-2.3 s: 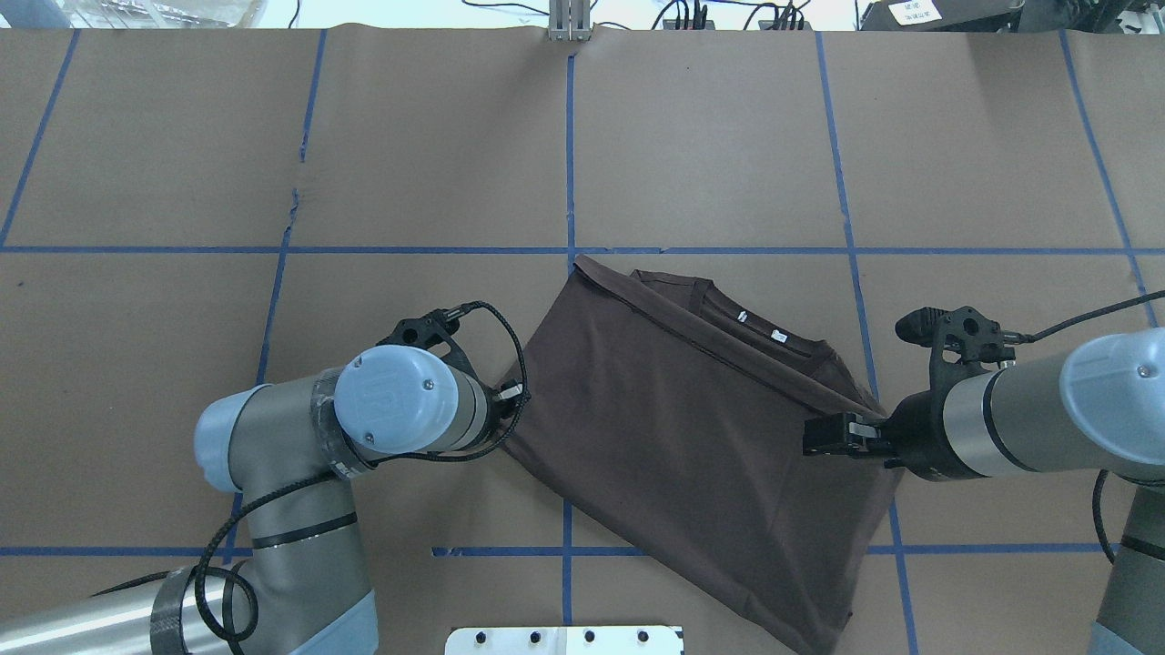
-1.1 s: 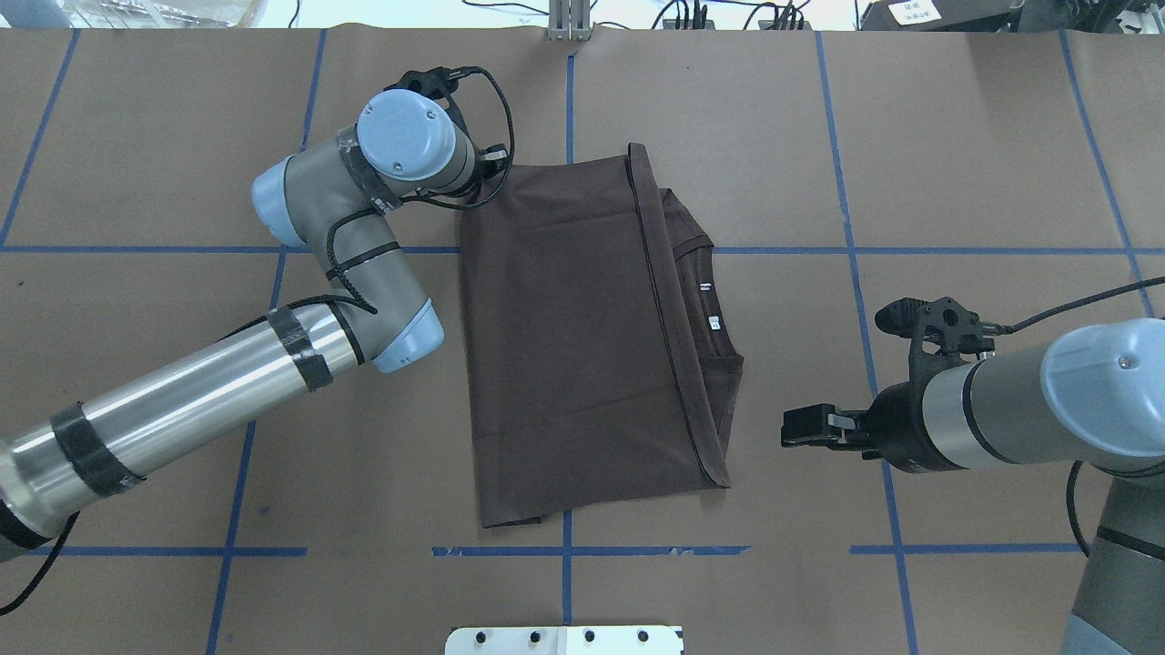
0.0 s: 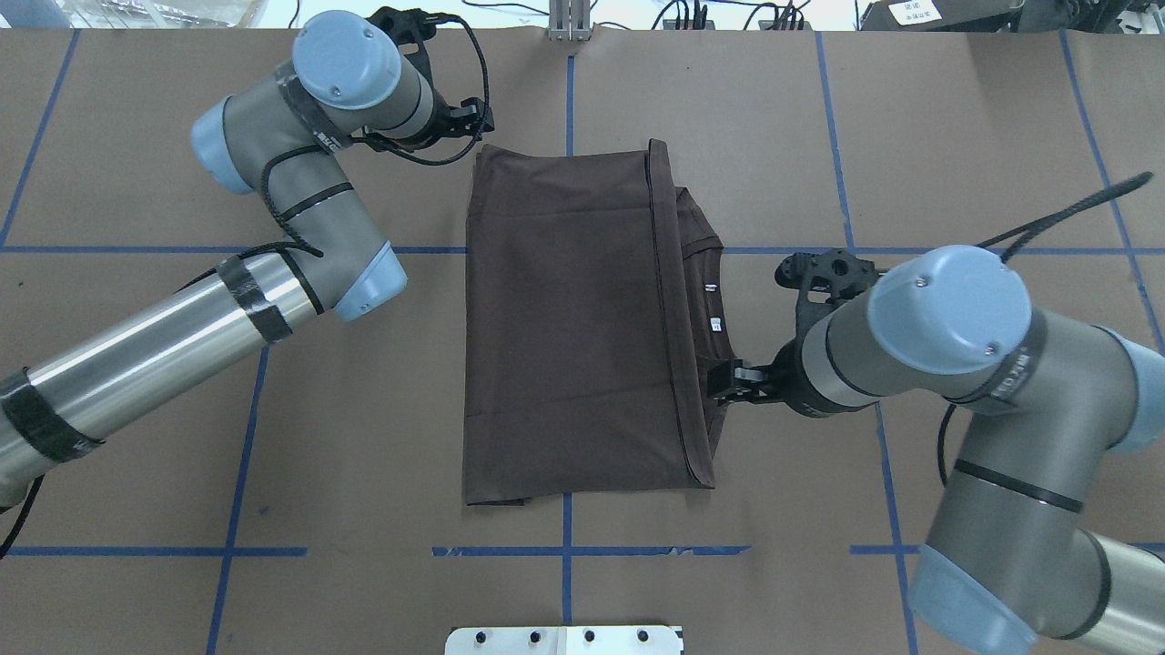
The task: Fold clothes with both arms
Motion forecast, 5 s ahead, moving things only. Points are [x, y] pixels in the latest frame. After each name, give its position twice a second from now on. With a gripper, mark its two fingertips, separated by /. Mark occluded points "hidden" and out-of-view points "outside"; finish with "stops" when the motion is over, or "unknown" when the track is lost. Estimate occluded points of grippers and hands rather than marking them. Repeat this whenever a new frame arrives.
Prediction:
robot's left gripper: [401, 154]/[466, 144] [359, 181]/[431, 173] [353, 185]/[427, 178] [354, 187]/[427, 179] [356, 190]/[429, 183] [356, 191]/[429, 183] [357, 192]/[430, 184] [360, 193]/[433, 186] [365, 199]/[438, 190] [375, 219]/[447, 210] [415, 368]/[481, 341]
robot's right gripper: [709, 402]/[786, 406] [672, 447]/[745, 435] [674, 456]/[744, 439] [679, 458]/[747, 442] [683, 460]/[751, 444] [686, 462]/[753, 446] [690, 461]/[757, 445] [702, 452]/[770, 436] [756, 445]/[824, 428] [755, 401]/[825, 386] [720, 382]/[795, 370]

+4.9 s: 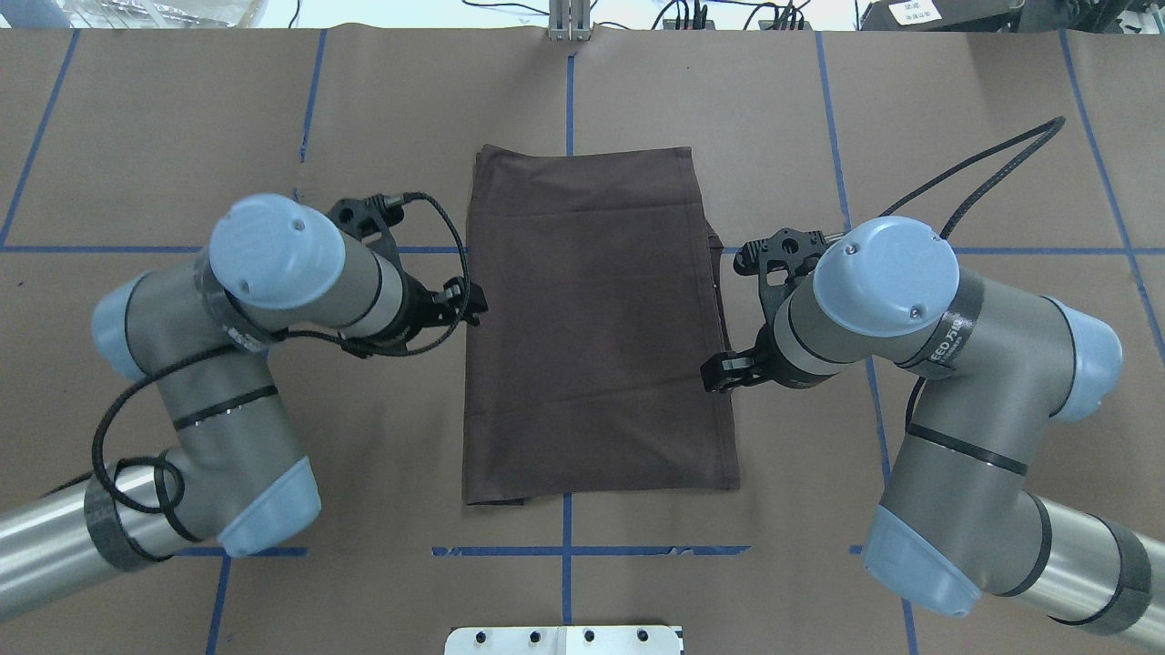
robot's left gripper: [407, 343]/[473, 319] [457, 488]/[517, 451] [463, 513]/[516, 478] [461, 509]/[507, 479] [480, 497]/[492, 489] [487, 491]/[490, 489] [486, 484]/[488, 482] [488, 481]/[490, 480] [488, 477]/[490, 476] [487, 472]/[490, 470] [485, 468]/[488, 466]
robot's right gripper: [724, 385]/[798, 371] [709, 371]/[785, 360] [712, 363]/[788, 353] [713, 361]/[789, 351] [714, 360]/[790, 351] [710, 365]/[788, 363] [671, 417]/[744, 443] [671, 430]/[734, 467] [676, 438]/[738, 474] [680, 443]/[742, 478] [683, 447]/[733, 475]

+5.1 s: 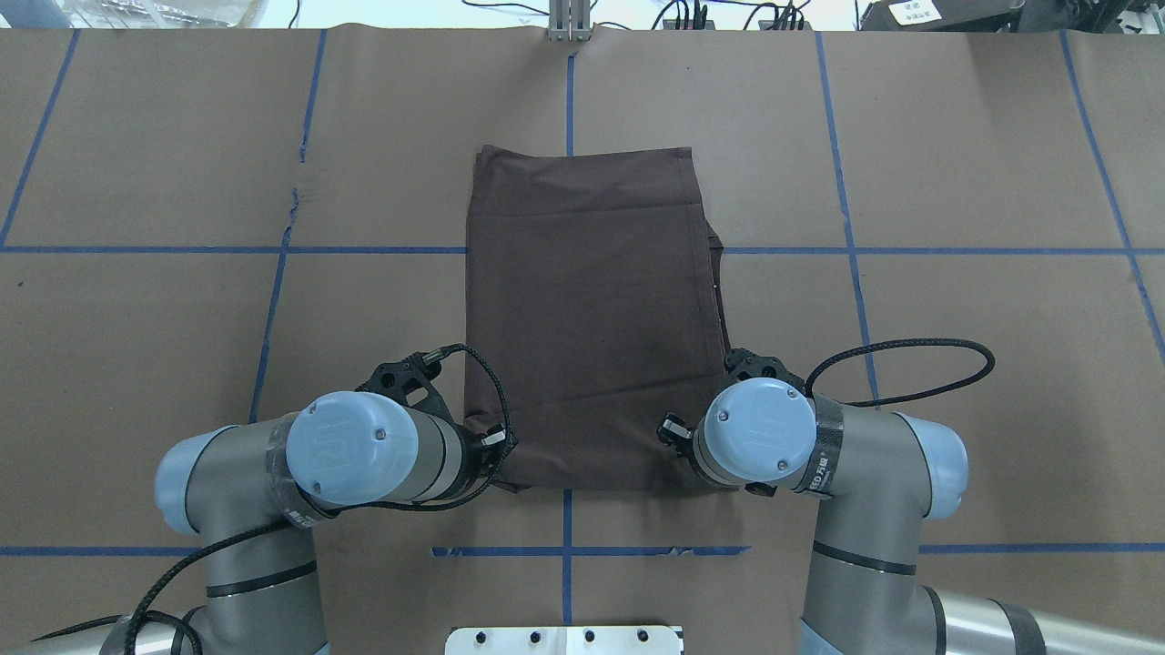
robot's left gripper: [485, 467]/[487, 465] [484, 464]/[486, 462] [484, 463]/[486, 461] [484, 461]/[486, 459] [484, 460]/[486, 459] [485, 460]/[487, 459] [485, 460]/[487, 458] [485, 460]/[488, 459] [486, 460]/[489, 458] [486, 460]/[489, 459] [483, 491]/[486, 489]
robot's right gripper: [684, 448]/[731, 474] [704, 460]/[706, 461] [703, 459]/[706, 461] [685, 450]/[725, 471] [677, 452]/[740, 484] [680, 456]/[739, 486] [682, 456]/[733, 482] [683, 454]/[728, 477] [686, 456]/[702, 464] [681, 447]/[684, 449] [675, 465]/[679, 467]

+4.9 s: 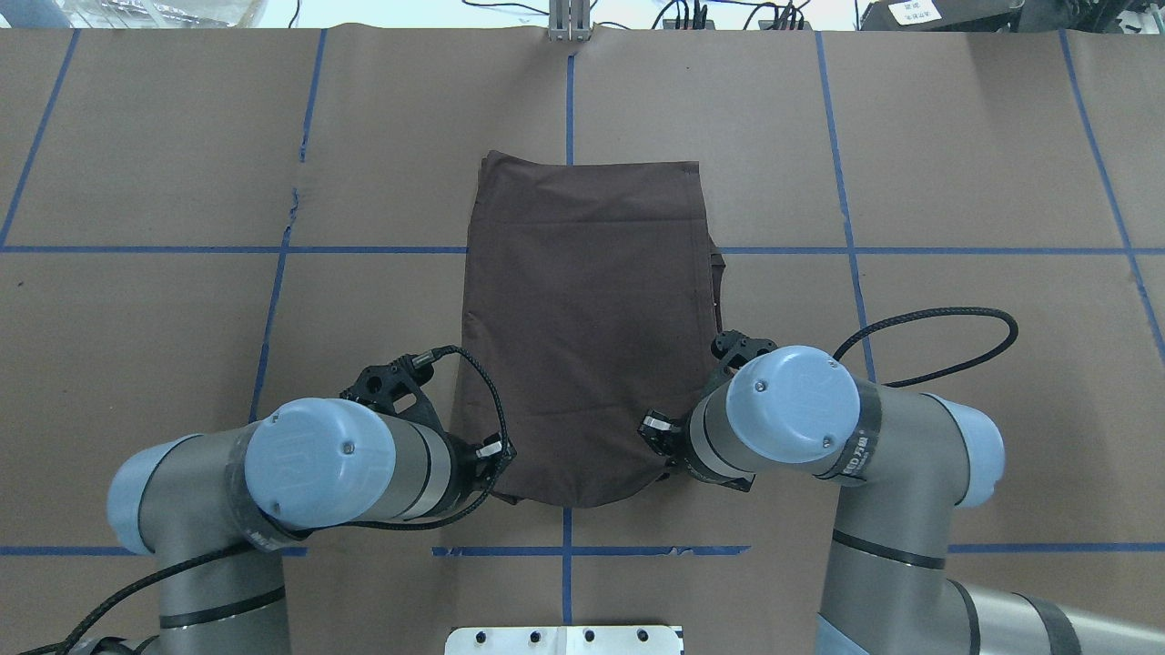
dark brown T-shirt: [588, 333] [580, 381] [576, 382] [581, 342] [582, 331] [580, 320] stops
robot's left gripper: [484, 480]/[486, 478] [460, 570]/[464, 568] [457, 509]/[461, 508] [453, 360]/[456, 359] [452, 303]/[455, 301] [431, 211]/[450, 203] [343, 137]/[405, 120] [219, 91]/[288, 86] outside/[27, 121] outside outside
robot's right gripper: [674, 460]/[678, 462] [687, 503]/[691, 505] [676, 430]/[679, 431] [664, 306]/[668, 308] [644, 270]/[647, 272] [647, 202]/[663, 211] [673, 139]/[730, 166] [829, 94]/[893, 114] [1107, 114]/outside outside outside

